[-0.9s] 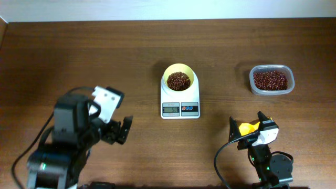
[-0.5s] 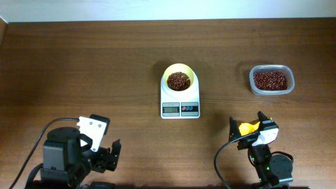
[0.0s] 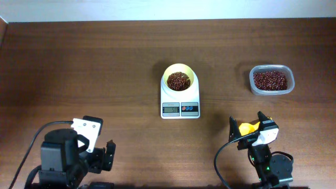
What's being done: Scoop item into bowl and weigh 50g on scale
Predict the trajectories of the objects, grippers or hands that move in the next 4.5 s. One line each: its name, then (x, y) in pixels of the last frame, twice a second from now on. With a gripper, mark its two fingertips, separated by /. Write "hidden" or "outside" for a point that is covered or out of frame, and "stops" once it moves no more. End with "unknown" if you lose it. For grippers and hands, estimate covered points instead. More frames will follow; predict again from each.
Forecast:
robot's left gripper: (79, 135)/(112, 142) (68, 151)/(105, 153) (62, 175)/(103, 176) (64, 148)/(104, 150) (86, 114)/(117, 116) (89, 114)/(118, 116) (87, 115)/(116, 115) stops

